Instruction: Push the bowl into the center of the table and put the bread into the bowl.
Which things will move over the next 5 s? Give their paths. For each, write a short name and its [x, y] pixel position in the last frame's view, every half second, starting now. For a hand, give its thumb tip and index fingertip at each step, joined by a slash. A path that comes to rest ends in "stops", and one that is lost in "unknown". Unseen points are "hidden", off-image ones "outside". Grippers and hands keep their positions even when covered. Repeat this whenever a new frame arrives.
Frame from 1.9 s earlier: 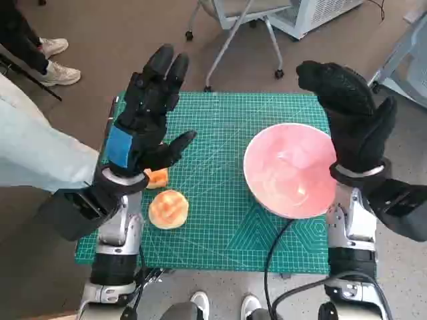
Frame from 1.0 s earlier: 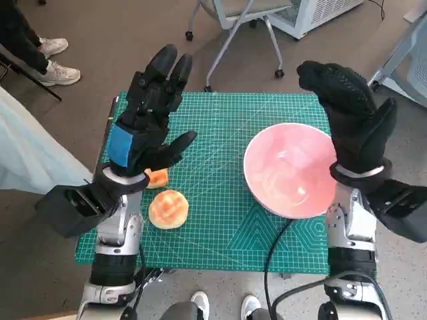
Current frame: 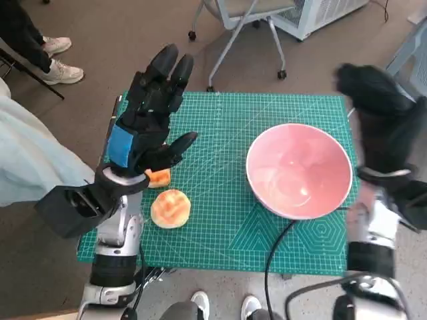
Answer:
pink bowl: [296, 171] [296, 171] [295, 170] [288, 166] [274, 163] [252, 160] [244, 160] [238, 161] stops
hand on the left: [196, 134]/[189, 57] [194, 135]/[187, 58] [192, 134]/[185, 59] [187, 135]/[179, 60] [179, 137]/[171, 62] [168, 141]/[158, 66] [165, 142]/[154, 70] [164, 143]/[154, 72] [173, 141]/[164, 69] [187, 134]/[183, 57] [198, 129]/[200, 48]
hand on the right: [424, 99]/[340, 69] [426, 106]/[404, 77] [421, 124]/[395, 106] [391, 128]/[362, 116] [366, 128]/[333, 118] [346, 120]/[313, 111] [339, 113]/[307, 105] [339, 100]/[305, 92] [356, 77]/[307, 60] [353, 103]/[278, 75] [353, 109]/[275, 80]

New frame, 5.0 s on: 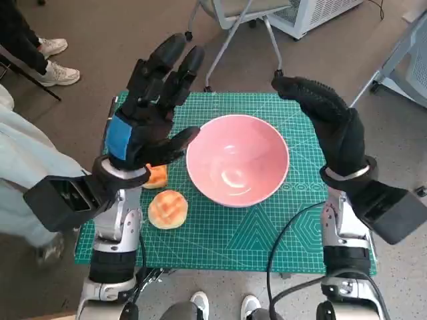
hand on the left: [198, 129]/[200, 48] [194, 133]/[199, 49] [156, 137]/[165, 64] [120, 148]/[140, 87] [112, 162]/[145, 112] [115, 164]/[154, 126] [121, 166]/[164, 138] [133, 167]/[171, 146] [139, 172]/[178, 156] [142, 177]/[181, 161] [145, 182]/[182, 168]
hand on the right: [353, 109]/[275, 80] [353, 109]/[273, 79] [354, 108]/[273, 80] [354, 108]/[273, 80] [353, 107]/[273, 81] [355, 107]/[274, 80] [357, 107]/[276, 80] [360, 106]/[277, 80] stops

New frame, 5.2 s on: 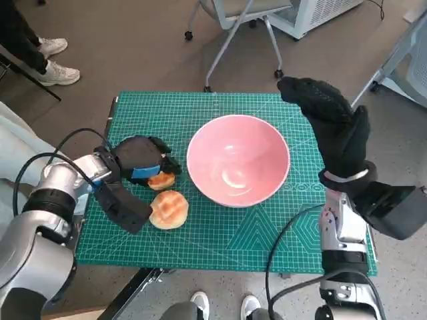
oblong bread roll: [157, 166] [155, 166] [150, 164] [156, 150] [183, 122] [204, 112] [218, 127] [229, 144] [230, 164] [232, 165] [238, 163]
hand on the left: [147, 183]/[179, 171] [146, 182]/[178, 172] [141, 180]/[172, 169] [146, 168]/[178, 155] [173, 143]/[208, 126] [193, 133]/[232, 114] [207, 148]/[247, 129] [216, 160]/[259, 138] [207, 159]/[258, 124] [176, 172]/[226, 126] [150, 198]/[197, 153]
hand on the right: [362, 107]/[280, 81] [366, 107]/[282, 81] [367, 107]/[282, 81] [367, 107]/[282, 82] [366, 108]/[282, 82] [368, 109]/[284, 84] [372, 113]/[289, 86] [376, 115]/[292, 88] [373, 115]/[290, 88] [369, 115]/[285, 89] [368, 113]/[283, 89]

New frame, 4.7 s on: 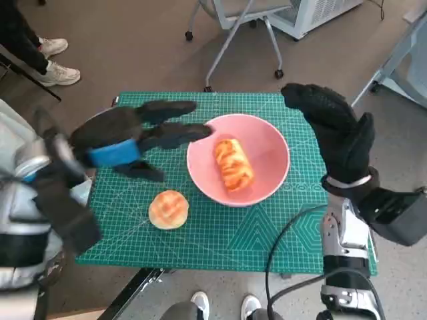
round bread bun: [168, 209] [168, 209] [168, 209] [168, 209] [168, 209] [170, 208] [165, 206] [153, 202] [156, 171] [201, 140] [234, 139]
hand on the left: [163, 178]/[211, 131] [141, 211]/[187, 167] [147, 227]/[191, 185] [155, 231]/[195, 191] [162, 234]/[200, 196] [166, 231]/[199, 202] [162, 226]/[189, 207] [151, 222]/[176, 205] [154, 195]/[181, 173] [199, 165]/[229, 145] [230, 162]/[261, 144]
hand on the right: [368, 114]/[284, 89] [368, 113]/[283, 89] [370, 112]/[283, 89] [373, 112]/[286, 88] [376, 112]/[289, 88] [377, 113]/[291, 88] [378, 113]/[291, 88] [378, 113]/[291, 88] [377, 113]/[291, 89] [376, 113]/[291, 89] [381, 114]/[295, 89]

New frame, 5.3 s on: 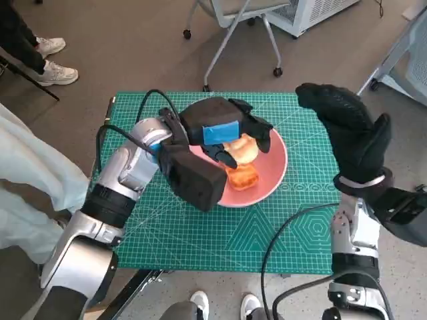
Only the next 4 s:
round bread bun: [239, 146] [238, 153] [228, 170] [223, 178] stops
hand on the left: [235, 166]/[266, 149] [234, 163]/[271, 125] [230, 152]/[255, 83] [202, 139]/[214, 48] [184, 133]/[193, 36] [182, 131]/[190, 35] [181, 127]/[189, 32] [181, 123]/[189, 28] [185, 125]/[191, 29]
hand on the right: [386, 115]/[299, 89] [387, 115]/[301, 88] [385, 113]/[299, 86] [383, 106]/[296, 78] [384, 98]/[293, 68] [385, 90]/[292, 58] [386, 85]/[291, 51] [388, 83]/[292, 50] [390, 83]/[293, 50]

